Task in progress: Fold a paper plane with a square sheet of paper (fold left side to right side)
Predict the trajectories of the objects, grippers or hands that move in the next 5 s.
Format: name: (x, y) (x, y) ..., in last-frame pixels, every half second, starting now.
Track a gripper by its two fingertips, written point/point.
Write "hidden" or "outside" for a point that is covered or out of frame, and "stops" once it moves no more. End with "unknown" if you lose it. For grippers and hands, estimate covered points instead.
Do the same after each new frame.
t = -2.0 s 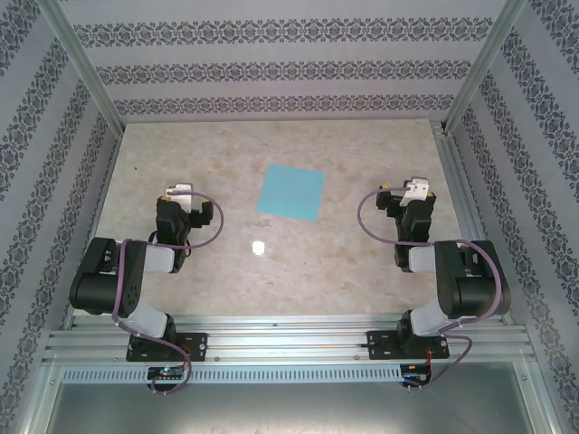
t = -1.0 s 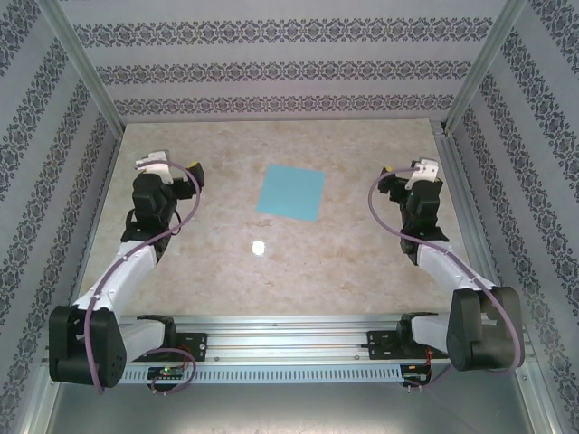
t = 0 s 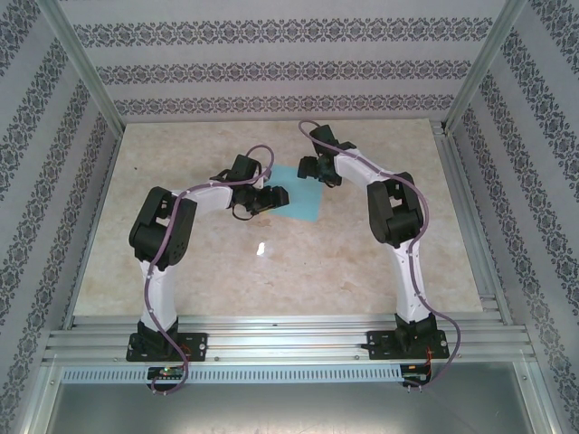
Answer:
light blue paper sheet: (290, 192) (290, 192) (288, 190) (285, 182) (284, 168) (285, 164) (291, 203) (288, 217) (285, 230) stops
robot's left gripper: (271, 209)/(287, 203) (272, 209)/(287, 203) (273, 209)/(289, 203) (237, 182)/(256, 175) (236, 173)/(245, 171) (255, 175)/(255, 175) (260, 215)/(260, 215) (264, 239)/(264, 239) (265, 241)/(265, 241) (266, 239)/(266, 239) (258, 236)/(273, 242)
robot's right gripper: (304, 175)/(327, 180) (298, 180)/(319, 184) (297, 188)/(304, 190) (301, 178)/(304, 180) (309, 155)/(309, 156) (300, 161)/(300, 161) (336, 169)/(347, 178) (333, 208)/(344, 222) (287, 184)/(297, 197) (270, 196)/(278, 205) (274, 201)/(274, 201)

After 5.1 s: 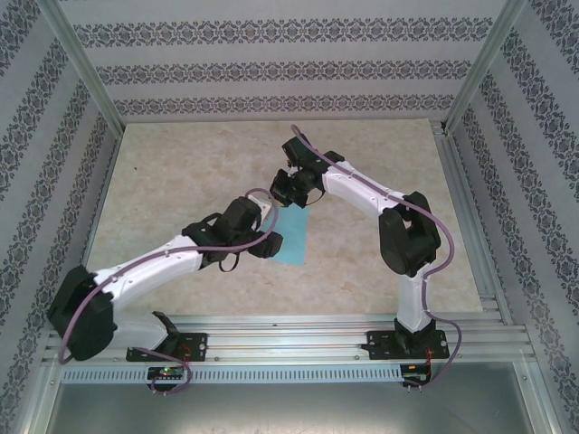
robot's left gripper: (255, 232)/(276, 241) (234, 233)/(257, 231) (246, 238)/(270, 234) (264, 241)/(284, 239) (271, 242)/(288, 240) (270, 242)/(291, 240) (273, 239)/(289, 237) (273, 243)/(287, 242) stops
robot's right gripper: (272, 202)/(272, 202) (274, 206)/(274, 206) (285, 210)/(285, 210) (292, 212)/(292, 212) (296, 217)/(296, 217) (300, 218)/(300, 218) (301, 218)/(301, 218) (300, 220)/(300, 220) (299, 221)/(301, 221) stops

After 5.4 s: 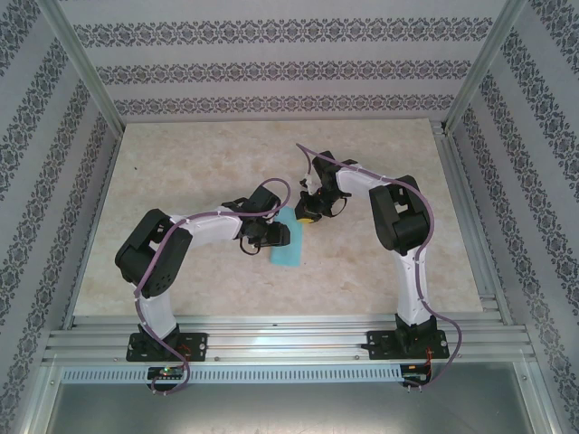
robot's right gripper: (296, 221)/(298, 222) (296, 221)/(298, 222) (296, 221)/(298, 222) (296, 221)/(298, 222) (295, 218)/(302, 220) (305, 215)/(313, 218) (317, 222)/(326, 225) (317, 223)/(326, 227) (313, 224)/(322, 227) (310, 225)/(318, 228) (309, 226)/(316, 229)

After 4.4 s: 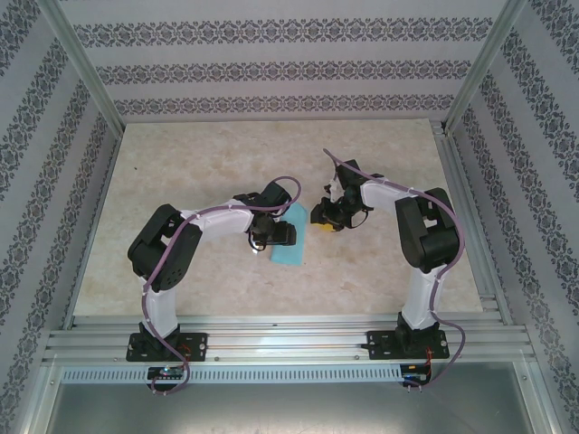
robot's left gripper: (273, 244)/(290, 243) (273, 244)/(290, 244) (273, 244)/(290, 244) (273, 244)/(290, 244) (273, 244)/(290, 244) (273, 244)/(290, 244) (273, 245)/(290, 245) (273, 240)/(292, 240) (290, 233)/(294, 233) (286, 235)/(290, 235) (286, 238)/(291, 238)
robot's right gripper: (311, 224)/(319, 228) (310, 225)/(317, 228) (303, 226)/(305, 227) (301, 228)/(302, 229) (303, 225)/(305, 226) (301, 228)/(303, 229) stops

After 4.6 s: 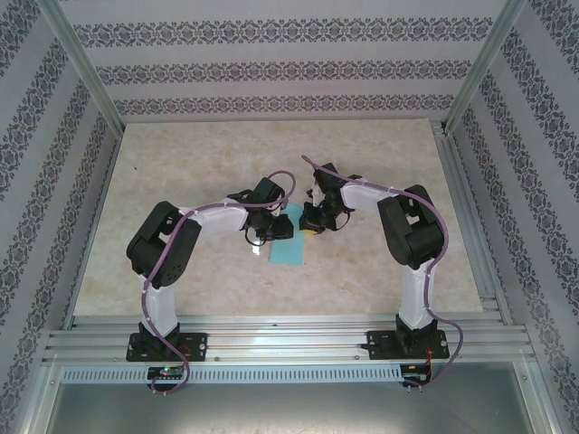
robot's left gripper: (285, 237)/(290, 236) (287, 238)/(292, 237) (288, 238)/(292, 237) (288, 238)/(292, 237) (286, 240)/(292, 239) (281, 250)/(287, 249) (279, 263)/(284, 263) (276, 249)/(281, 249) (286, 245)/(290, 244) stops
robot's right gripper: (301, 232)/(303, 232) (301, 231)/(303, 232) (301, 218)/(302, 219) (293, 218)/(294, 218) (294, 220)/(295, 220) (294, 220)/(295, 221) (294, 221)/(295, 221) (294, 221)/(295, 221) (293, 220)/(294, 221) (298, 214)/(300, 214) (294, 249)/(294, 249)

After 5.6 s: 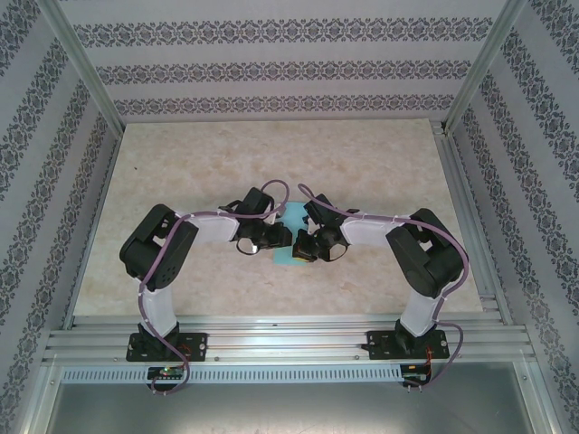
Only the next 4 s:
robot's left gripper: (286, 244)/(291, 244) (288, 239)/(292, 238) (285, 225)/(290, 224) (271, 204)/(276, 203) (278, 243)/(282, 242) (280, 247)/(284, 246) stops
robot's right gripper: (294, 259)/(295, 259) (294, 259)/(294, 259) (294, 259)/(294, 259) (294, 259)/(294, 259) (294, 259)/(294, 259) (293, 259)/(294, 259) (298, 234)/(299, 234) (284, 213)/(284, 213) (280, 219)/(280, 219)

